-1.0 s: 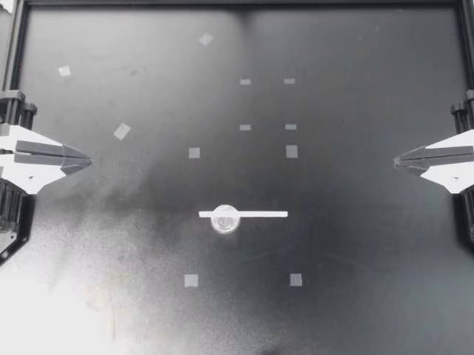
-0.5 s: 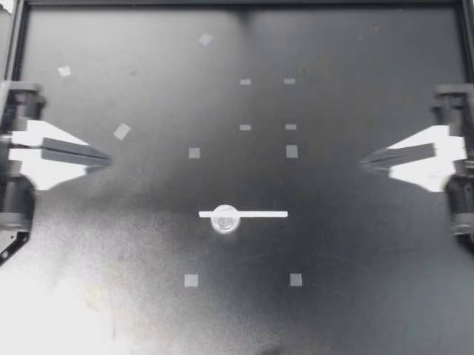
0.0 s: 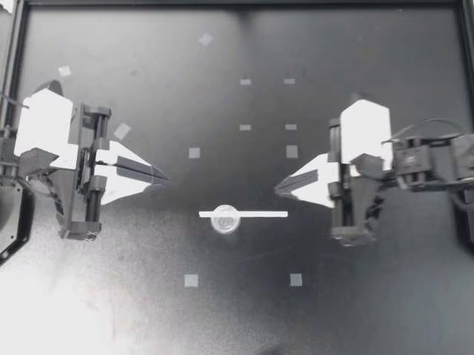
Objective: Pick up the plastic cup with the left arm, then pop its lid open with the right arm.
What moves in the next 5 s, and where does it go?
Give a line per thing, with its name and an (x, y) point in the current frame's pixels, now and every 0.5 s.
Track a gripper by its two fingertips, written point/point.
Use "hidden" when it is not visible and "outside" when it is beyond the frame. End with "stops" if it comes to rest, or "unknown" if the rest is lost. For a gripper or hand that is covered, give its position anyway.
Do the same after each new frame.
clear plastic cup: (225, 220) (225, 220) (225, 220) (225, 220) (225, 220) (225, 220) (224, 222) (224, 218) (225, 213) (225, 207) (222, 197)
clear round lid: (225, 220) (225, 220) (225, 220) (225, 220) (225, 220) (226, 220) (230, 222) (231, 218) (231, 213) (228, 206) (215, 195)
robot's left gripper: (160, 174)/(160, 175) (157, 168)/(156, 202) (182, 180)/(183, 212) (195, 188)/(196, 218) (204, 198)/(205, 228) (209, 197)/(210, 232) (215, 197)/(216, 232) (221, 202)/(222, 236) (221, 213)/(221, 225) (215, 192)/(215, 206) (213, 170)/(213, 185)
robot's right gripper: (285, 187)/(285, 187) (253, 200)/(253, 200) (240, 206)/(240, 206) (238, 213)/(238, 213) (234, 214)/(234, 214) (237, 215)/(237, 215) (240, 216)/(240, 216) (237, 216)/(237, 216) (239, 221)/(242, 209) (260, 194)/(273, 174) (246, 195)/(238, 186)

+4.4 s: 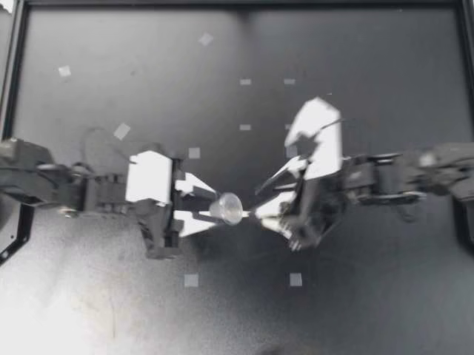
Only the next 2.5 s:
clear plastic cup: (225, 209) (223, 199) (220, 189) (219, 183) stops
clear round lid: (231, 209) (218, 197) (205, 186) (193, 188) (184, 209) (174, 231)
robot's left gripper: (222, 199)/(221, 213) (209, 168)/(210, 184) (214, 168)/(215, 183) (216, 175)/(217, 190) (216, 175)/(217, 190) (219, 177)/(220, 192)
robot's right gripper: (250, 214)/(266, 184) (253, 196)/(247, 188) (250, 181)/(240, 172) (275, 153)/(258, 145) (273, 157)/(257, 147) (271, 158)/(256, 149)

